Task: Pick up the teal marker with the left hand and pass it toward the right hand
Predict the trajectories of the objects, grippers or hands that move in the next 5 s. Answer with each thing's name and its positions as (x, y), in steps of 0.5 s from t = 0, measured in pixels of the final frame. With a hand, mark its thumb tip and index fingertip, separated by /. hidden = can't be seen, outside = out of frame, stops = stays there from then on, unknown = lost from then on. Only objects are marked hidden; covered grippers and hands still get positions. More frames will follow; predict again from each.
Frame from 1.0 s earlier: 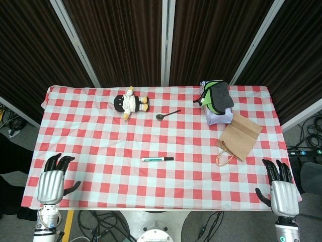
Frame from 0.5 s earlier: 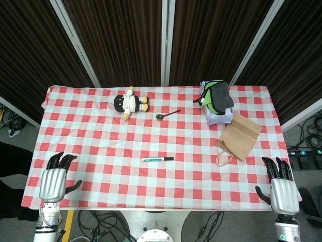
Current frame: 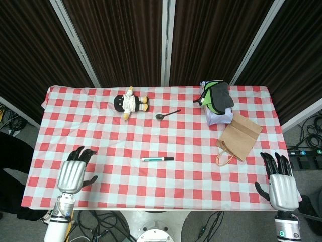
teal marker: (157, 159) (157, 159) (157, 159) (157, 159) (157, 159) (157, 159) (157, 160) (160, 156) (174, 155) (180, 156) (181, 155)
black marker cap: (169, 159) (169, 159) (169, 159) (169, 159) (169, 159) (169, 159) (169, 159) (172, 154) (186, 154) (192, 154) (193, 153)
left robot hand: (97, 176)/(96, 152) (131, 165)/(135, 141) (149, 166)/(153, 149) (150, 165)/(155, 151) (149, 163)/(153, 154) (149, 162)/(152, 155) (148, 162)/(151, 156) (152, 161)/(154, 154) (165, 159)/(168, 152) (171, 159)/(174, 153) (172, 159)/(174, 152)
right robot hand: (256, 183)/(261, 153) (254, 180)/(259, 151) (254, 181)/(260, 151) (254, 182)/(259, 152) (254, 182)/(259, 152) (254, 182)/(259, 153) (254, 183)/(259, 152) (252, 181)/(256, 152) (224, 168)/(219, 149) (202, 159)/(196, 146) (195, 158)/(190, 148)

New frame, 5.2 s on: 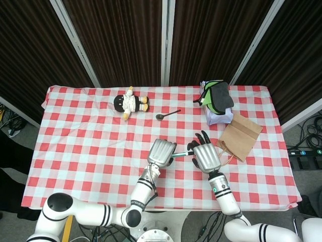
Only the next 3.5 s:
teal marker: (181, 155) (180, 156) (180, 156) (174, 153) (163, 153) (155, 155) (152, 156) (152, 156)
black marker cap: (193, 153) (193, 155) (193, 154) (195, 150) (197, 151) (198, 155) (196, 160) (197, 161)
left robot hand: (172, 158)/(174, 152) (171, 159)/(174, 153) (171, 159)/(174, 153) (166, 157)/(168, 150) (156, 157)/(158, 150) (148, 158)/(151, 149) (144, 155)/(146, 144) (141, 151)/(143, 138)
right robot hand: (193, 159)/(189, 150) (193, 157)/(190, 152) (192, 156)/(190, 151) (195, 153)/(194, 148) (197, 154)/(196, 149) (197, 157)/(196, 149) (199, 161)/(195, 147) (204, 159)/(200, 142)

